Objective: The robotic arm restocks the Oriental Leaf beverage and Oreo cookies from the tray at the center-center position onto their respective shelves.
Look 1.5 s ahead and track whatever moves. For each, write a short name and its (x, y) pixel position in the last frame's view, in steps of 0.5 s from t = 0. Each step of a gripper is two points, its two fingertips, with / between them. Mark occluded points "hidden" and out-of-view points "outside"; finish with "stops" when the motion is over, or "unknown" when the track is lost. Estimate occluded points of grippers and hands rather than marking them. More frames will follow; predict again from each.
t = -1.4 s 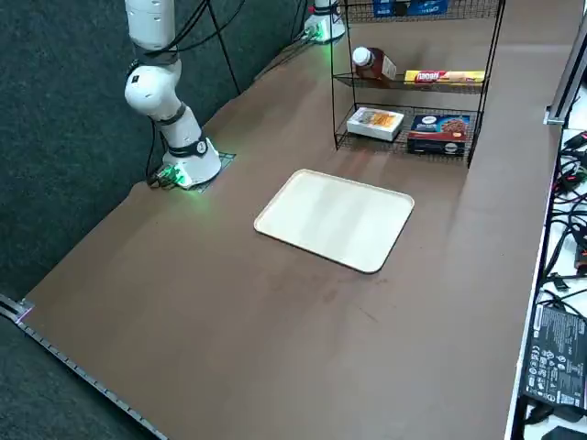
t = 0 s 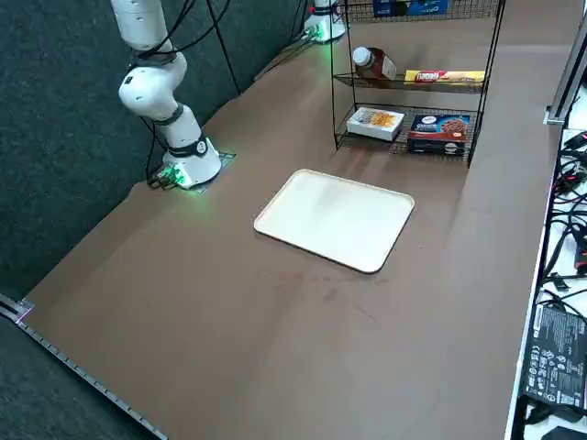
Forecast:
gripper: outside (350, 17)/outside (332, 44)/(348, 23) (312, 53)/(329, 33)

